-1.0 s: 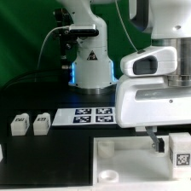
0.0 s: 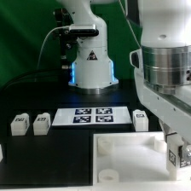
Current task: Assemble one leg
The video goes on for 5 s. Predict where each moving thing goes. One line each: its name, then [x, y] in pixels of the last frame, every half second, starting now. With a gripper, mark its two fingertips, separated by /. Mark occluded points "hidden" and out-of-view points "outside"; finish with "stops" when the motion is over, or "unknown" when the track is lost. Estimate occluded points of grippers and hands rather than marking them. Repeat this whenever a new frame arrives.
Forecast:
white table leg with tags: [179, 158] [179, 159] [178, 159] [179, 159] [180, 159] [179, 159] [179, 159] [180, 158] [175, 158] [173, 158] [174, 157]
white square tabletop: [140, 160] [140, 161] [139, 162] [139, 162] [139, 162] [140, 162] [140, 161] [139, 157] [136, 158] [135, 161] [135, 161]
gripper: [174, 146]/[184, 156] [182, 145]/[181, 156] [182, 141]/[182, 162] [178, 139]/outside [164, 146]/outside [163, 151]/outside [171, 150]/[185, 157] [173, 147]/[174, 157] [174, 145]/[169, 155] [180, 133]/[173, 153] [182, 126]/[175, 146]

